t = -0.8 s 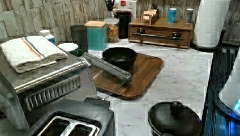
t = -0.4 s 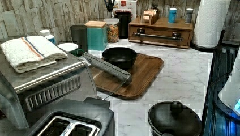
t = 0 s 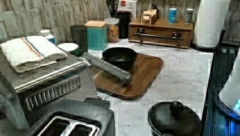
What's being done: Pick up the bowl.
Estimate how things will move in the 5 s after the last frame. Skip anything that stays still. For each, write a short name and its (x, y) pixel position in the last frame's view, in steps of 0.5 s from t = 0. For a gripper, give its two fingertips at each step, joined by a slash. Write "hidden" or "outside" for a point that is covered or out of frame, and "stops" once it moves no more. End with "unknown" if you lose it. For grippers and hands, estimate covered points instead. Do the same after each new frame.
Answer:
black bowl: (120, 58) (120, 58) (120, 58) (120, 58) (120, 58) (120, 58) (120, 58) (119, 58) (116, 54) (117, 46) (121, 39)
black robot gripper: (111, 17)/(115, 14) (130, 26)/(141, 25) (129, 26)/(149, 27) (128, 36)/(148, 39) (130, 48)/(149, 51) (128, 53)/(146, 56) (127, 57)/(145, 60) (130, 60)/(140, 62) (130, 57)/(133, 59) (132, 48)/(134, 50) (136, 39)/(139, 41)

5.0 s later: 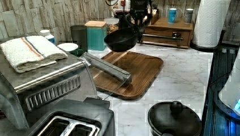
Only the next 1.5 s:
black bowl: (121, 39) (110, 18) (107, 11) (106, 9)
black robot gripper: (136, 39)/(139, 41) (123, 15)/(126, 16) (119, 6)/(122, 7) (118, 5)/(121, 6)

